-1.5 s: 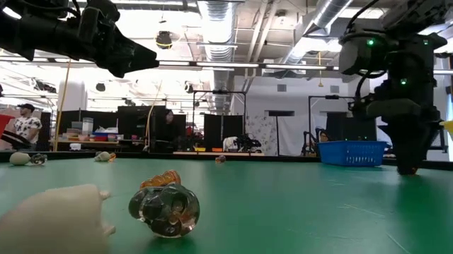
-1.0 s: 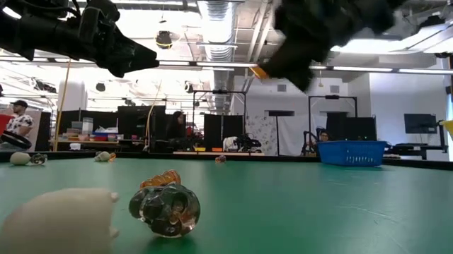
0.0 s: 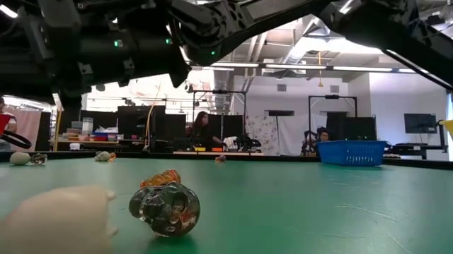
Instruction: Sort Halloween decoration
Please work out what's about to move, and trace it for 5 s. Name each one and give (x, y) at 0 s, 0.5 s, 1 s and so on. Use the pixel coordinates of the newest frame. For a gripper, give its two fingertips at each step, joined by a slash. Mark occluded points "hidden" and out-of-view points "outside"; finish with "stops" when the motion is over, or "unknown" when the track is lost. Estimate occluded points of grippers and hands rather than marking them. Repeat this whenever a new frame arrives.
white ghost squishy toy: (104, 157) (104, 157) (104, 157) (104, 157) (105, 157) (113, 156) (146, 159) (162, 161) stops
robot's left gripper: (156, 62)/(154, 55) (142, 85)/(144, 81) (112, 134)/(115, 135) (106, 153)/(110, 155) (101, 159)/(104, 162) (105, 160)/(106, 160) (150, 138)/(150, 138) (165, 130)/(162, 128) (176, 149)/(164, 154) (175, 161)/(161, 165) (170, 163)/(159, 165)
robot's right gripper: outside (143, 69)/(137, 87) (273, 83)/(266, 96) (318, 63)/(309, 74) (323, 66)/(314, 76) (323, 68)/(314, 77) (328, 72)/(320, 83) (329, 76)/(322, 87) (326, 73)/(319, 84) (329, 72)/(321, 83) (329, 71)/(322, 82)

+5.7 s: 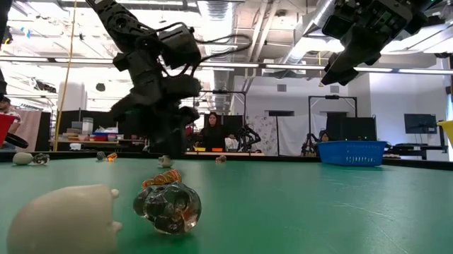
robot's left gripper: (183, 157)/(175, 158) (190, 146)/(184, 146) (175, 158)/(164, 158) (171, 169)/(160, 170) (164, 170)/(160, 170) (257, 116)/(257, 116) (347, 103)/(351, 101) (348, 126)/(357, 124) (329, 128)/(340, 131) (211, 114)/(212, 116) (182, 96)/(187, 94)
robot's right gripper: (329, 71)/(322, 82) (335, 76)/(327, 87) (335, 76)/(326, 87) (334, 77)/(326, 87) (333, 76)/(326, 87) (323, 77)/(317, 85) (322, 53)/(316, 63) (330, 47)/(323, 57) (332, 49)/(325, 59) (297, 58)/(293, 68) (229, 122)/(237, 128)

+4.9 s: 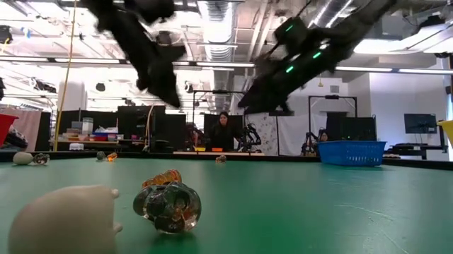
robot's left gripper: (178, 111)/(182, 111) (162, 80)/(165, 77) (155, 90)/(158, 89) (148, 104)/(151, 104) (102, 134)/(105, 131) (47, 149)/(49, 149) (46, 160)/(45, 162) (32, 165)/(31, 168) (29, 165)/(28, 166) (181, 116)/(182, 114) (337, 39)/(336, 30)
robot's right gripper: (238, 106)/(244, 113) (217, 154)/(227, 156) (218, 151)/(227, 153) (222, 154)/(230, 155) (234, 96)/(238, 98) (265, 85)/(268, 89) (275, 81)/(277, 85) (276, 81)/(277, 86) (282, 86)/(284, 91) (314, 80)/(313, 85) (349, 53)/(342, 62)

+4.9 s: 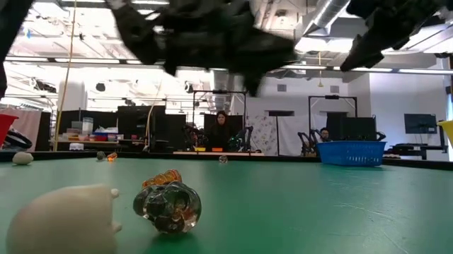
robot's left gripper: (295, 51)/(293, 43) outside outside (296, 111)/(290, 102) (169, 115)/(166, 116) (122, 137)/(126, 136) (114, 155)/(117, 156) (110, 157)/(112, 158) (115, 158)/(116, 159) (115, 163)/(117, 164) (131, 148)/(133, 146)
robot's right gripper: (347, 61)/(341, 70) (384, 34)/(372, 46) (405, 25)/(389, 39) (390, 27)/(377, 40) (362, 50)/(354, 57) (331, 68)/(325, 70) (330, 69)/(323, 72) (330, 69)/(324, 72) (333, 69)/(326, 74) (336, 71)/(329, 75) (338, 70)/(330, 75)

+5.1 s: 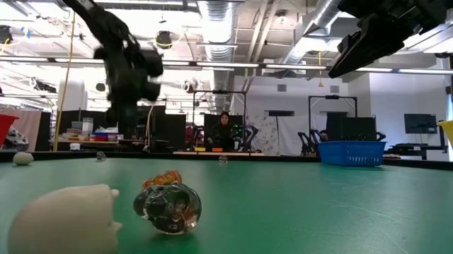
orange translucent squishy toy: (162, 184) (162, 184) (162, 184) (162, 184) (162, 184) (163, 184) (164, 185) (170, 185) (152, 159) (69, 61) hidden
robot's left gripper: (133, 134)/(135, 131) (34, 64)/(29, 52) outside outside (158, 97)/(125, 77) (199, 141)/(143, 138) (185, 192)/(121, 198) (171, 227)/(121, 237) (163, 209)/(137, 212) (12, 77)/outside outside
robot's right gripper: (338, 70)/(330, 75) (337, 69)/(329, 74) (335, 66)/(327, 72) (335, 65)/(328, 71) (327, 61)/(321, 68) (333, 75)/(325, 82) (337, 78)/(329, 85) (336, 79)/(327, 85) (335, 79)/(327, 85) (334, 78)/(326, 84) (332, 74)/(323, 81)

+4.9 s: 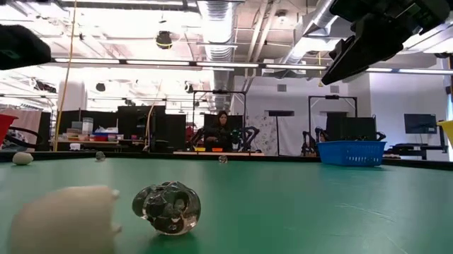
white ghost squishy toy: (23, 159) (23, 159) (23, 159) (23, 159) (23, 159) (25, 158) (50, 153) hidden hidden hidden hidden
robot's left gripper: outside outside (37, 102)/(34, 105) (11, 142)/(16, 148) (11, 162)/(17, 167) (18, 164)/(21, 168) (22, 165)/(23, 167) (133, 136)/(135, 133) (270, 118)/(273, 116) (332, 120)/(336, 118) (341, 126)/(349, 123)
robot's right gripper: (333, 76)/(324, 82) (332, 75)/(323, 81) (330, 76)/(322, 82) (334, 80)/(326, 86) (335, 81)/(326, 86) (335, 81)/(326, 87) (335, 81)/(326, 87) (337, 84)/(328, 89) (333, 69)/(328, 73) (343, 37)/(341, 43) (342, 42)/(341, 47)

